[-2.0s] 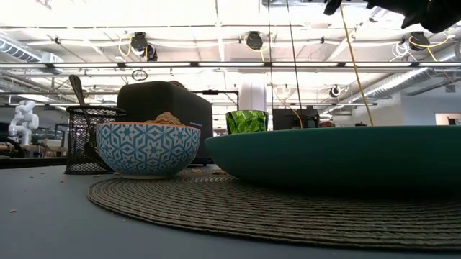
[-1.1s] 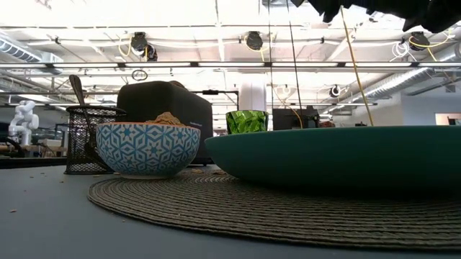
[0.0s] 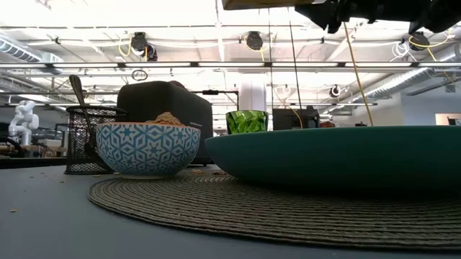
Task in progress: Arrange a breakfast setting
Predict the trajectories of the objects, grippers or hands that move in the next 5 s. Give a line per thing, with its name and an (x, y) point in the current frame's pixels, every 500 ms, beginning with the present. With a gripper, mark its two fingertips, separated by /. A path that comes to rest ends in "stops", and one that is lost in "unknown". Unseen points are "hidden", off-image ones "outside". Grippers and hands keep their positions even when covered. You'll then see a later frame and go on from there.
purple cereal box: (267, 0) (255, 0) (184, 0) (163, 30) (141, 60) (120, 90) (118, 96) (117, 101) (116, 107) stops
robot's left gripper: outside outside outside outside (108, 13)/(110, 13) (106, 67)/(108, 66) (103, 85)/(105, 85) (105, 86)/(107, 86) (102, 88)/(110, 86) (98, 89)/(114, 83) (102, 67)/(116, 57)

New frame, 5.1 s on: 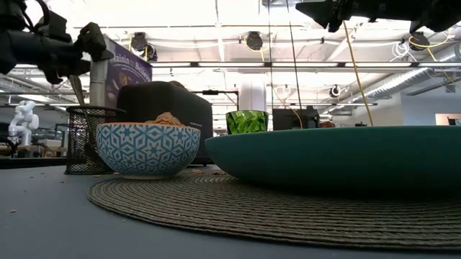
robot's left gripper: (102, 64)/(115, 55) (100, 54)/(112, 42) (100, 42)/(111, 29) (99, 27)/(110, 14) outside outside (191, 26)/(204, 20) (180, 60)/(195, 57) (176, 74)/(192, 73) (171, 88)/(187, 90) (172, 89)/(184, 91)

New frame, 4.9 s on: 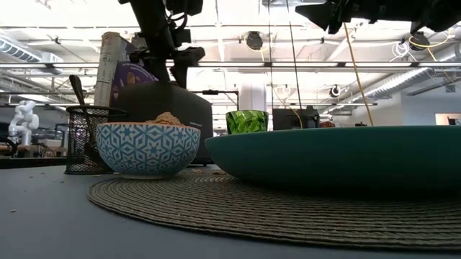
toasted bagel half: (176, 98) (176, 98) (176, 98) (184, 81) (202, 52) (229, 21) (252, 12) (271, 49) (289, 86) (304, 115) (302, 116)
robot's left gripper: (172, 89)/(185, 91) (174, 90)/(181, 91) (175, 90)/(180, 91) (178, 72)/(183, 72) (194, 40)/(199, 37) (218, 13)/(222, 6) outside (283, 39)/(291, 26) (298, 90)/(308, 78) (284, 111)/(295, 101) (286, 109)/(296, 99)

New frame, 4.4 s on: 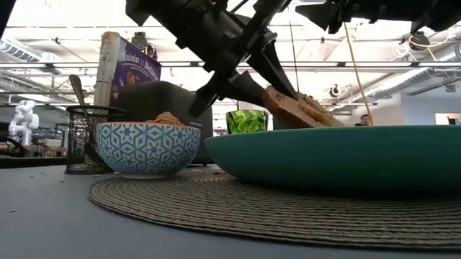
robot's left gripper: (285, 109)/(295, 99) (285, 110)/(295, 100) (286, 109)/(296, 99) (281, 115)/(301, 94) (293, 101)/(313, 79) (285, 47)/(300, 26) outside outside stops
robot's right gripper: outside/(297, 8) outside/(297, 8) outside/(297, 8) outside/(297, 8) outside/(297, 8) outside/(297, 8) outside/(296, 5) outside outside outside outside

